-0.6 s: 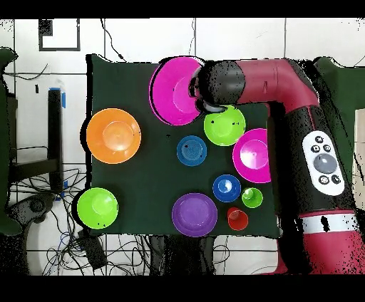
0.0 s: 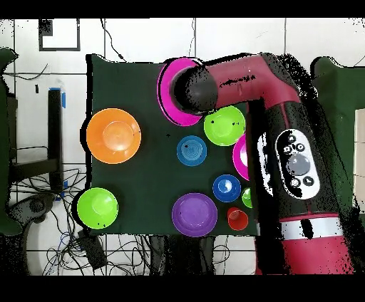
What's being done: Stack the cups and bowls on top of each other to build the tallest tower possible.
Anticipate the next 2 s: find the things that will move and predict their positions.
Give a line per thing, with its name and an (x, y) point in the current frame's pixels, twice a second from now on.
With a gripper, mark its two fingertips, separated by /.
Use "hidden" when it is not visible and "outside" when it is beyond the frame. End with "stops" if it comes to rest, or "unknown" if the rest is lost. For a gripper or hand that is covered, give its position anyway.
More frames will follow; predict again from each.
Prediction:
large magenta bowl: (187, 91) (194, 84) (207, 79) (220, 73) (226, 71)
robot gripper: (197, 83)/(197, 94) (207, 76)/(208, 86) (221, 70)/(219, 77) (237, 69)/(230, 73) (239, 70)/(233, 74)

